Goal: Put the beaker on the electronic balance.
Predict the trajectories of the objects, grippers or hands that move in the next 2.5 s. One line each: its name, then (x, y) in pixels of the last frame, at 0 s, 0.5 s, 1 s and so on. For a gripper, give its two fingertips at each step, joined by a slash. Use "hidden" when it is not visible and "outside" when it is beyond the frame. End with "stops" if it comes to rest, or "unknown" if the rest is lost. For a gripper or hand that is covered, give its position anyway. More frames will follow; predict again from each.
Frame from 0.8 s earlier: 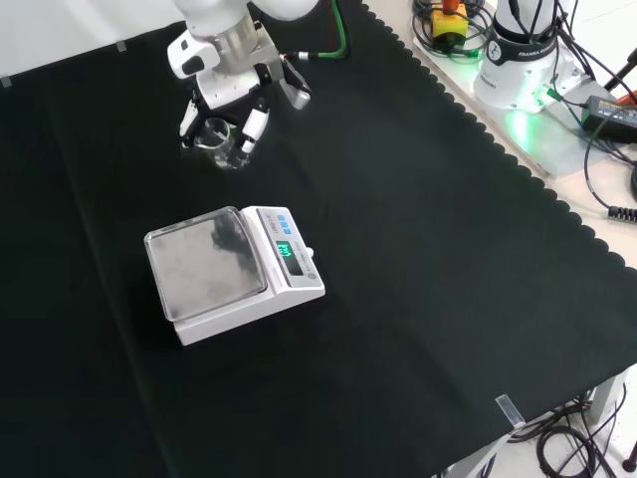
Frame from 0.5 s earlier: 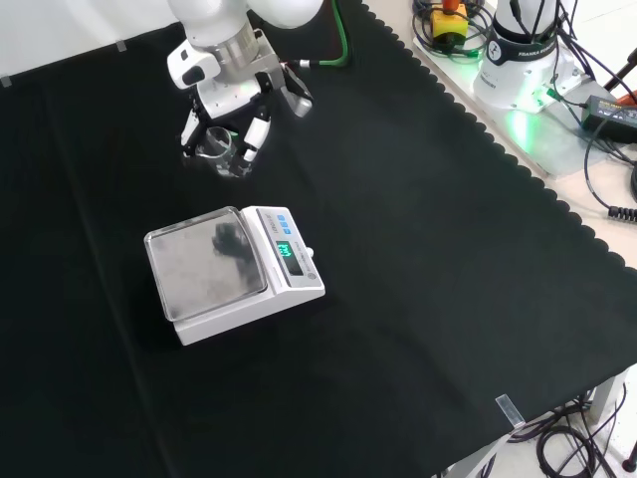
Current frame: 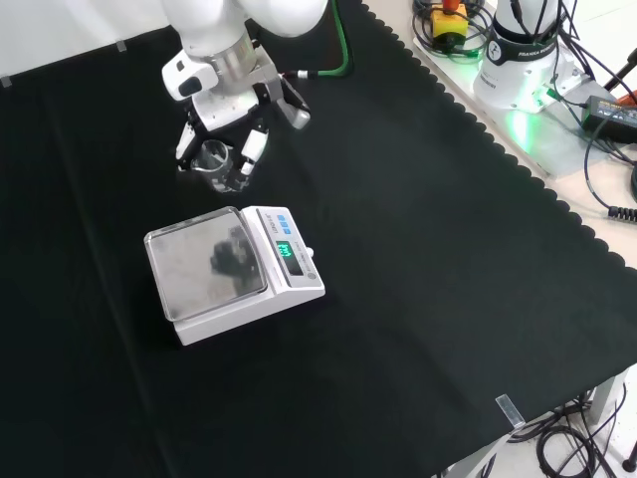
clear glass beaker: (218, 166) (206, 194) (200, 227) (200, 252) stops
robot gripper: (187, 173)/(237, 187) (176, 201)/(226, 215) (172, 239)/(222, 247) (173, 268)/(221, 270) (170, 272)/(229, 272) (160, 264)/(234, 264)

